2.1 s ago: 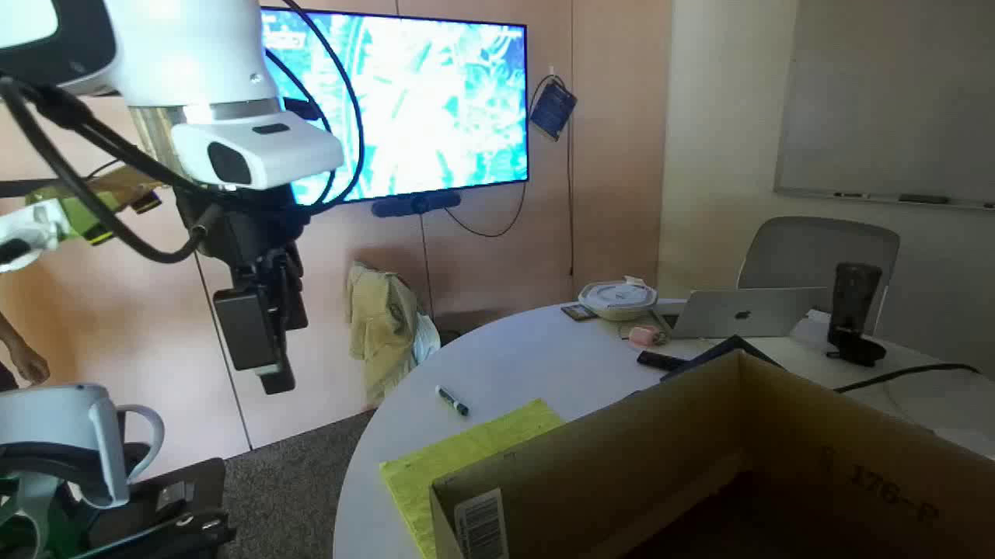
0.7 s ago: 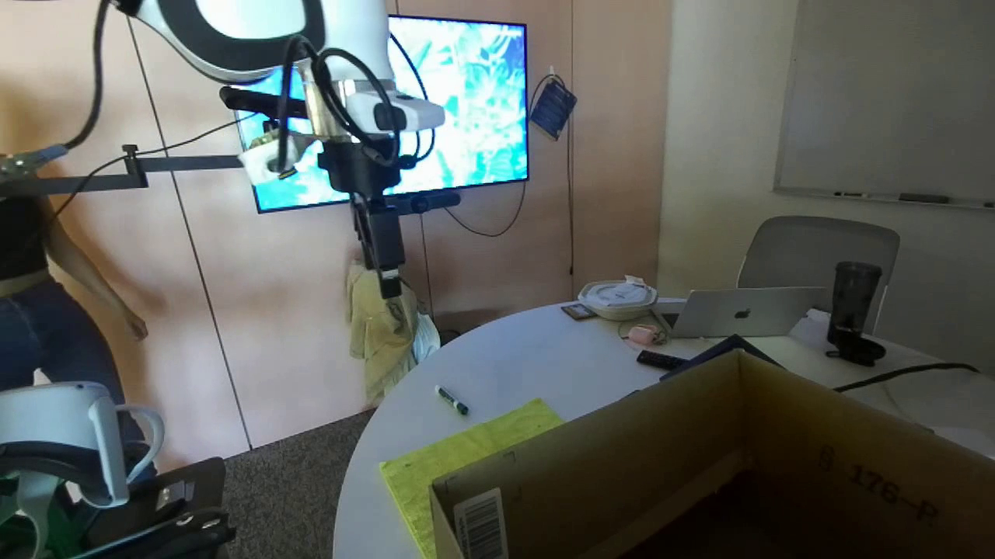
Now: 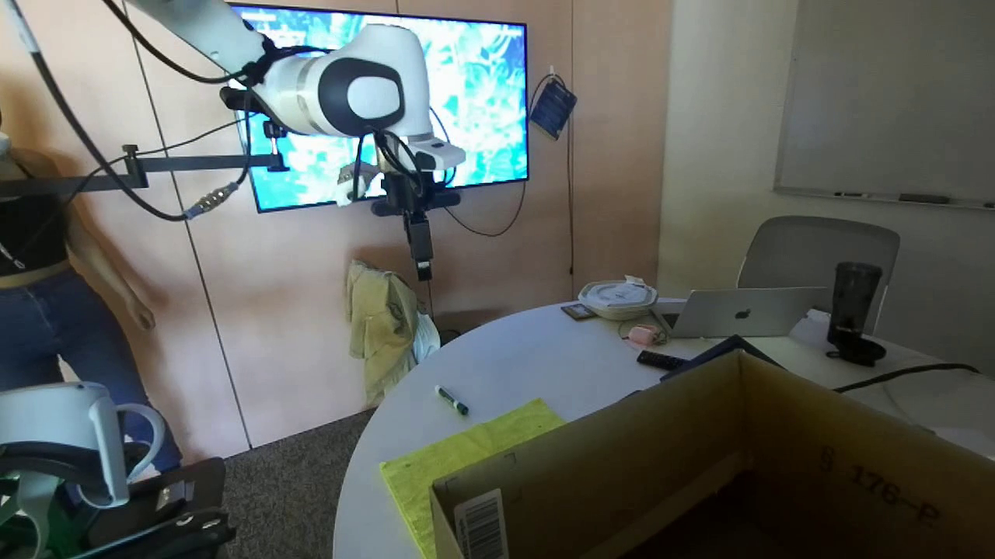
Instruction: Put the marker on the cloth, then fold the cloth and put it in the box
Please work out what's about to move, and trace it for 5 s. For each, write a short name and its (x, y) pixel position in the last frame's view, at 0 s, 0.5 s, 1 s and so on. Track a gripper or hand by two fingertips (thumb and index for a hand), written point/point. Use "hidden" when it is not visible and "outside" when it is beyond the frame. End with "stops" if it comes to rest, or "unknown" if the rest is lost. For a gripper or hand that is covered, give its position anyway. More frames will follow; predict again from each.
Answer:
human hand on the left: outside (15, 176)/(32, 200) (25, 208)/(48, 223) (25, 234)/(50, 253) (31, 250)/(51, 270) (35, 268)/(57, 287) (35, 271)/(57, 291) (34, 275)/(54, 293) outside outside outside
human hand on the right: (138, 321)/(148, 329) (170, 318)/(179, 326) stops
gripper: (427, 278)/(419, 258) (421, 314)/(424, 291) (421, 328)/(433, 306) (425, 351)/(442, 330) (428, 378)/(448, 357) (431, 398)/(455, 378) (433, 408)/(458, 389) (431, 410)/(459, 393) (437, 406)/(457, 395) (446, 400)/(451, 397) (446, 399)/(452, 396)

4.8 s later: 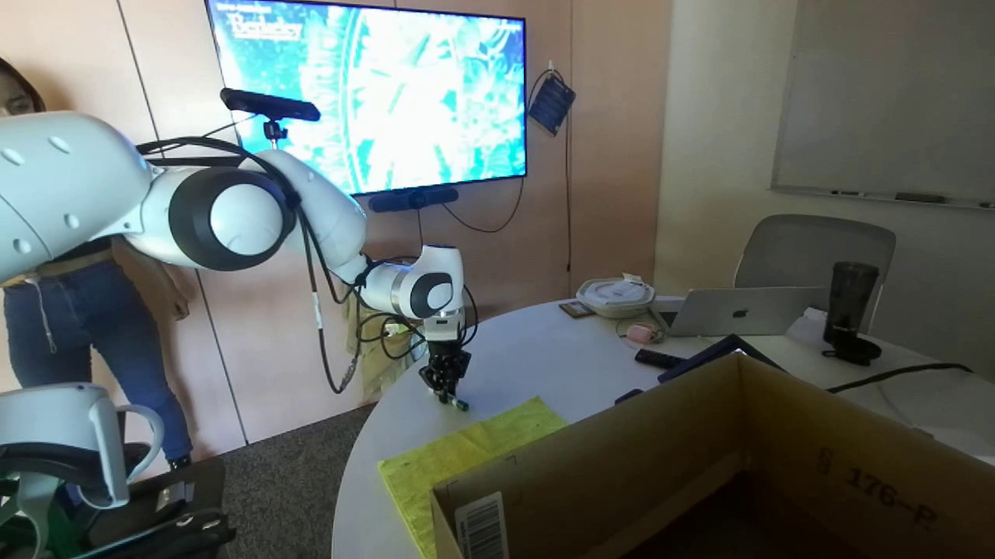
green marker: (451, 399) (461, 390) (469, 388) (475, 399) (480, 413) (483, 428) (483, 439) stops
gripper: (445, 400)/(451, 396) (452, 388)/(458, 385) (465, 379)/(471, 375) (474, 384)/(480, 380) (487, 388)/(494, 384) (482, 429)/(491, 426) (486, 449)/(496, 446) (486, 449)/(497, 447) (429, 430)/(463, 420) (407, 409)/(441, 390) (390, 421)/(421, 398)

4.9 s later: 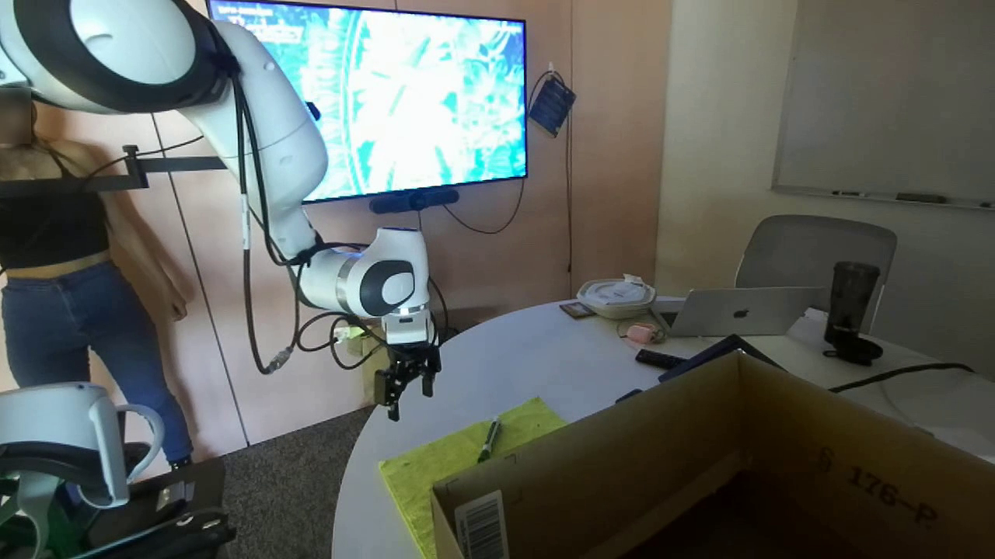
human hand on the right: (166, 312)/(176, 320) (163, 310)/(172, 319) (160, 308)/(169, 317) (152, 305)/(162, 315) stops
gripper: (396, 417)/(427, 395) (376, 433)/(405, 410) (381, 435)/(402, 409) (387, 441)/(395, 413) (393, 460)/(393, 429) (395, 471)/(393, 439) (396, 460)/(394, 443) (396, 452)/(395, 445) (408, 442)/(407, 437) (408, 458)/(407, 452) (396, 475)/(396, 469)

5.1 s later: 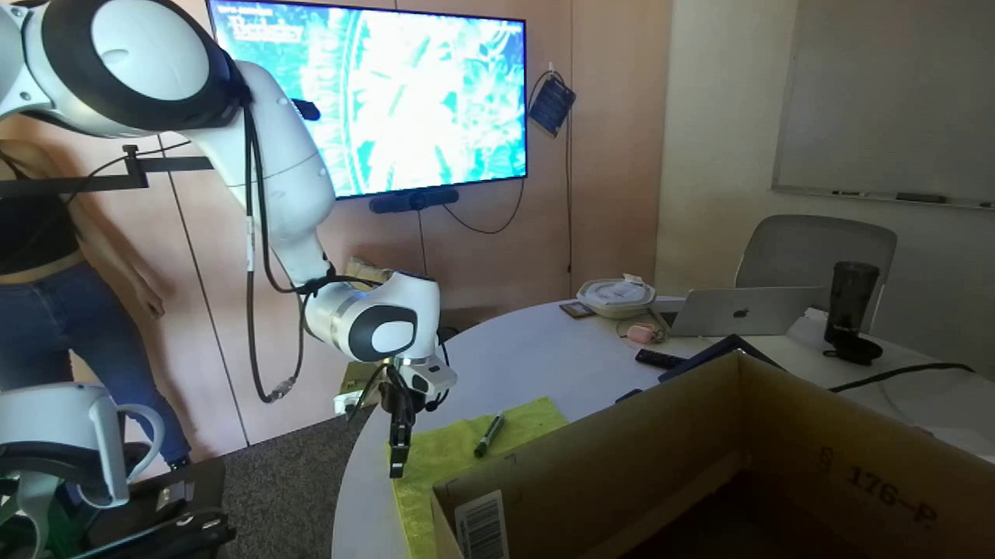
yellow cloth: (494, 475) (494, 475) (494, 475) (494, 475) (494, 474) (494, 473) (492, 474) (492, 478) (490, 483) (484, 496) (478, 505)
gripper: (396, 474)/(396, 468) (400, 439)/(396, 416) (398, 443)/(392, 415) (406, 463)/(401, 434) (407, 462)/(403, 435) (407, 451)/(405, 442) (410, 449)/(410, 447) (437, 457)/(437, 456) (443, 467)/(444, 465) (418, 503)/(419, 501) (390, 532)/(392, 530)

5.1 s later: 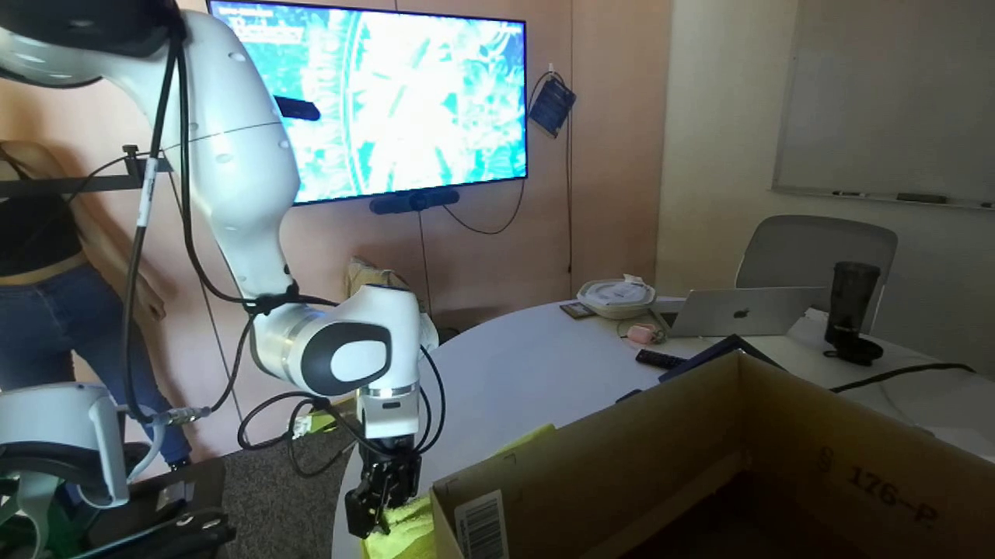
gripper: (384, 536)/(387, 533) (369, 545)/(398, 520) (348, 534)/(394, 502) (328, 533)/(378, 503) (322, 549)/(374, 520) (340, 545)/(389, 511) (371, 543)/(402, 498) outside/(394, 517) outside/(388, 524) (379, 543)/(381, 536) (386, 536)/(387, 531)

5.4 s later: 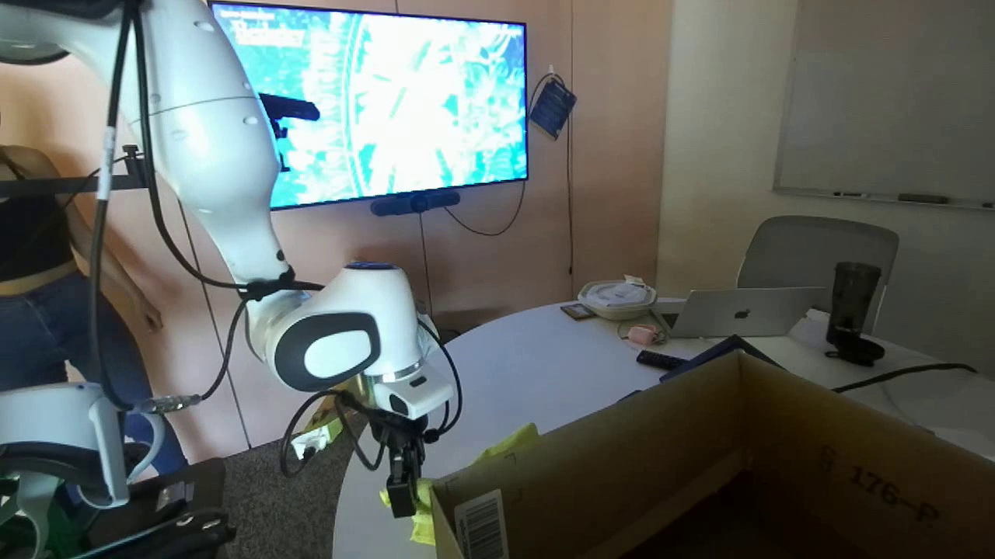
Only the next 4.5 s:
yellow cloth: (480, 495) (511, 468) (525, 460) (527, 463) stops
human hand on the right: (145, 321)/(155, 331) (162, 323)/(172, 331) (166, 322)/(175, 329) (165, 322)/(175, 330) (164, 323)/(173, 331) (163, 322)/(173, 332) (163, 320)/(173, 328) (163, 317)/(173, 325) stops
gripper: (413, 508)/(413, 505) (480, 444)/(479, 441) (519, 424)/(518, 422) (523, 449)/(521, 447) (508, 457)/(506, 454) (517, 452)/(505, 434) (526, 420)/(510, 398) (505, 432)/(486, 407) (498, 462)/(479, 433) (505, 484)/(489, 452)

